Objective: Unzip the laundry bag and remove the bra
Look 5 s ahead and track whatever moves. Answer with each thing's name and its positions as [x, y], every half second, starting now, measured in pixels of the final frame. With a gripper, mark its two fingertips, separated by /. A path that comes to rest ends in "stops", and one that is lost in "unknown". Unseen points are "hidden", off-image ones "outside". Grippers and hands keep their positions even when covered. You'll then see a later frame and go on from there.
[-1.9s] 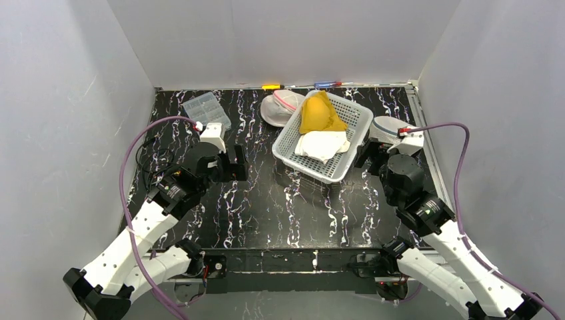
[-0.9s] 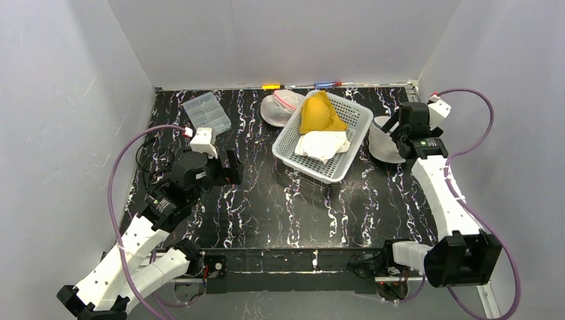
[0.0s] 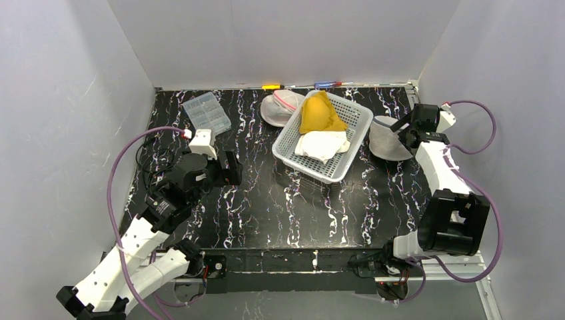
white round mesh laundry bag: [390, 139] [390, 139] [368, 130] [346, 122] [311, 149] [298, 200] [297, 216] [296, 221] [290, 218] [283, 213] [275, 201]
robot's left gripper: [216, 163]/[243, 164] [217, 164]/[244, 165] [216, 164]/[244, 165] [216, 164]/[243, 164] [212, 169]/[238, 169] [236, 199]/[255, 201] [250, 207]/[268, 208] [265, 209]/[280, 212] [277, 216]/[278, 216] [268, 208]/[268, 208] [259, 195]/[259, 195]
robot's right gripper: [397, 130]/[413, 148] [398, 129]/[409, 147] [400, 137]/[404, 142] [400, 110]/[400, 110] [323, 139]/[323, 139] [304, 194]/[304, 194] [309, 205]/[309, 205] [309, 211]/[309, 211] [309, 213]/[309, 213] [307, 194]/[323, 186] [311, 184]/[330, 184]

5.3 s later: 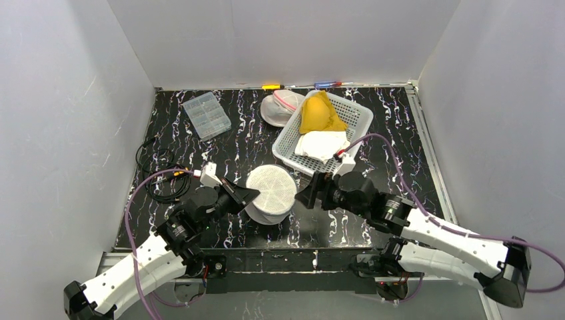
white round mesh laundry bag: [270, 194] [268, 197] [272, 200] [278, 208] [284, 218] [288, 224] [290, 229] [288, 231] [279, 204] [270, 195] [267, 194]
robot's left gripper: [258, 191]/[259, 191] [256, 195]/[257, 194] [249, 204]/[257, 196] [242, 204]/[260, 199] [252, 205]/[270, 205] [260, 208]/[276, 219] [268, 212]/[280, 224] [277, 220]/[278, 222] [271, 199]/[272, 199] [255, 187]/[256, 186] [256, 191]/[256, 190]
robot's right gripper: [296, 195]/[315, 194] [286, 199]/[298, 200] [289, 199]/[289, 199] [297, 199]/[297, 199] [300, 210]/[300, 210] [302, 216]/[302, 216] [304, 222]/[304, 222] [304, 222]/[304, 222] [303, 198]/[318, 189] [302, 189]/[316, 191] [288, 194]/[295, 198]

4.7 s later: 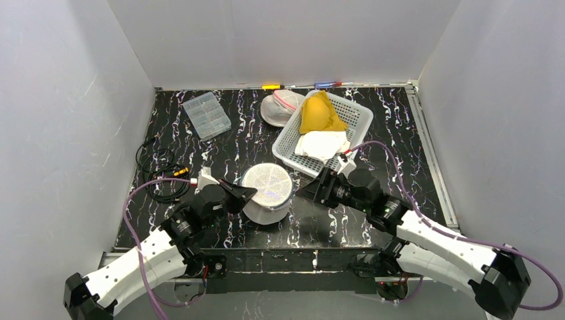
white round mesh laundry bag: [267, 194] [267, 194] [270, 194] [273, 194] [274, 195] [268, 197] [257, 200] [250, 200] [255, 193] [261, 189] [264, 188]
robot's left gripper: [255, 190]/[256, 189] [256, 191]/[256, 190] [250, 203]/[259, 191] [257, 207]/[266, 196] [264, 207]/[270, 200] [265, 203]/[266, 202] [255, 199]/[255, 198] [248, 199]/[249, 198] [250, 192]/[251, 191] [261, 188]/[262, 187] [260, 190]/[261, 189]
robot's right gripper: [296, 192]/[308, 196] [283, 194]/[290, 198] [284, 194]/[284, 194] [286, 198]/[286, 198] [287, 198]/[287, 198] [286, 196]/[297, 200] [297, 191]/[318, 184] [298, 184]/[317, 178] [285, 193]/[302, 189] [273, 198]/[282, 193] [264, 209]/[272, 203]

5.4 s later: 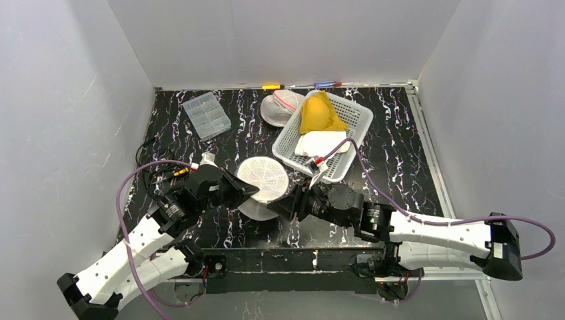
white round mesh laundry bag: [262, 188] [258, 194] [258, 193] [259, 193] [258, 193] [258, 193] [261, 193] [267, 193] [272, 195] [273, 199] [269, 206]
robot's left gripper: [257, 189]/[258, 188] [254, 194]/[255, 192] [254, 192]/[255, 191] [255, 192]/[255, 191] [254, 192]/[255, 190] [254, 192]/[254, 191] [258, 192]/[259, 191] [263, 194]/[264, 193] [266, 195]/[267, 194] [259, 202]/[275, 192] [242, 217]/[259, 202]
robot's right gripper: [267, 204]/[274, 201] [268, 206]/[275, 203] [266, 209]/[273, 205] [265, 209]/[271, 206] [265, 208]/[268, 206] [267, 207]/[267, 207] [279, 206]/[279, 206] [294, 206]/[294, 206] [298, 205]/[298, 205] [301, 211]/[301, 211] [289, 215]/[289, 215]

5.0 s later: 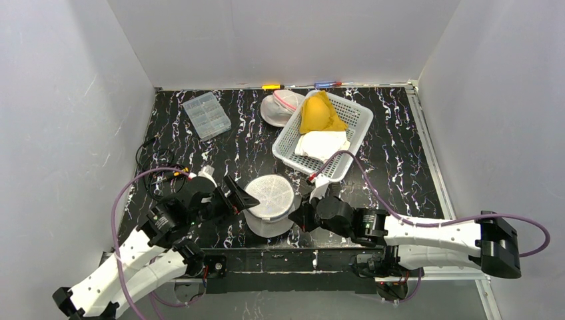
white round mesh laundry bag: [269, 206] [270, 206] [274, 207] [274, 206] [274, 205] [278, 199] [279, 197] [273, 202] stops
robot's left gripper: [242, 216]/[259, 201] [260, 224]/[275, 212] [265, 215]/[273, 208] [266, 212]/[268, 211] [266, 211]/[267, 210] [275, 203]/[277, 202] [276, 203]/[277, 202] [258, 213]/[274, 207] [250, 222]/[267, 212] [261, 220]/[271, 211] [257, 216]/[263, 212]
robot's right gripper: [289, 215]/[289, 215] [281, 221]/[281, 221] [278, 228]/[278, 228] [281, 225]/[281, 225] [290, 221]/[290, 221] [298, 217]/[298, 217] [299, 217]/[299, 217] [294, 219]/[294, 219] [285, 221]/[285, 221] [278, 223]/[278, 223] [278, 223]/[278, 223]

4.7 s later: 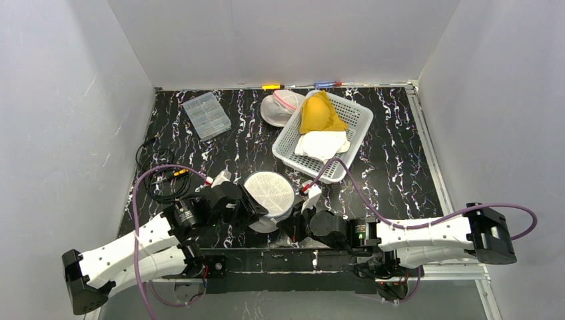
white round mesh laundry bag: [269, 202] [269, 202] [268, 202] [259, 200] [259, 195] [258, 192] [257, 191] [257, 192] [257, 193] [258, 195] [266, 198]
robot's left gripper: [259, 217]/[267, 211] [258, 214]/[260, 212] [258, 213]/[259, 212] [258, 200]/[259, 199] [257, 196]/[258, 195] [255, 194]/[256, 193] [255, 193]/[256, 192] [255, 193]/[256, 191] [255, 193]/[256, 192] [255, 196]/[256, 195] [265, 200]/[266, 200]
robot's right gripper: [277, 223]/[277, 223] [279, 222]/[279, 222] [284, 224]/[289, 222] [269, 228]/[282, 220] [264, 211]/[274, 207] [261, 207]/[268, 206] [261, 205]/[265, 205] [262, 204]/[265, 204] [264, 203]/[264, 203] [272, 205]/[272, 205] [290, 207]/[290, 207]

